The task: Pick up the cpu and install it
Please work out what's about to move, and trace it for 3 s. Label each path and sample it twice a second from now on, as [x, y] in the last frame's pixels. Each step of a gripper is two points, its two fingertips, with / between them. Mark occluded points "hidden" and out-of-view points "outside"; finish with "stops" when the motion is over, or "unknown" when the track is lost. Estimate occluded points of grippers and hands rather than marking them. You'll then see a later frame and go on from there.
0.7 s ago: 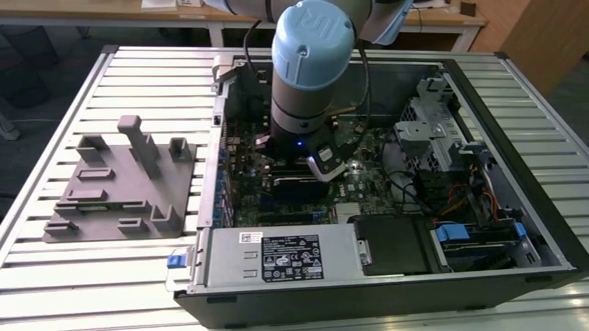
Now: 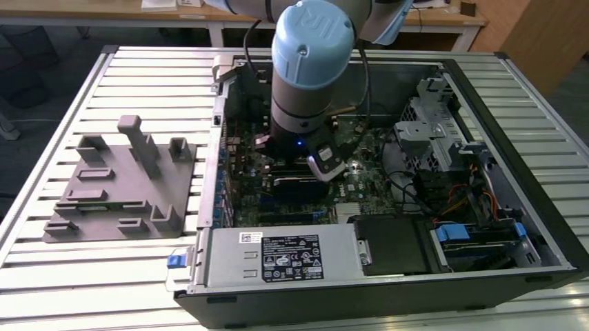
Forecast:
gripper: [289, 172]/[289, 172] [289, 170]/[289, 170] [289, 169]/[289, 169] [289, 168]/[289, 168] [289, 165]/[289, 165] [289, 162]/[289, 162] [289, 159]/[289, 159]

